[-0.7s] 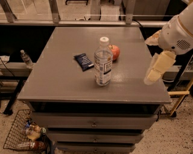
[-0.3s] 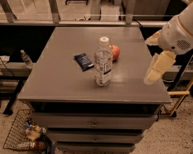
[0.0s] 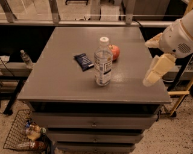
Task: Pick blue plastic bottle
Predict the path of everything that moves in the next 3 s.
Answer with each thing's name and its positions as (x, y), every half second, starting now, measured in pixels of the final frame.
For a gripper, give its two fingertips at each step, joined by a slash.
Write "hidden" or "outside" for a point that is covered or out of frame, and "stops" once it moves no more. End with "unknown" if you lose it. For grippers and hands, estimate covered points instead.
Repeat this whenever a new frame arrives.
clear plastic bottle with white cap and blue-white label: (103, 64) (103, 64) (103, 64) (102, 64) (98, 64) (95, 60) (97, 51)
robot gripper: (145, 44)/(145, 84) (128, 45)/(130, 83) (115, 44)/(118, 82) (107, 50)/(106, 73) (100, 51)/(99, 69) (97, 47)/(96, 65) (100, 37)/(98, 57)

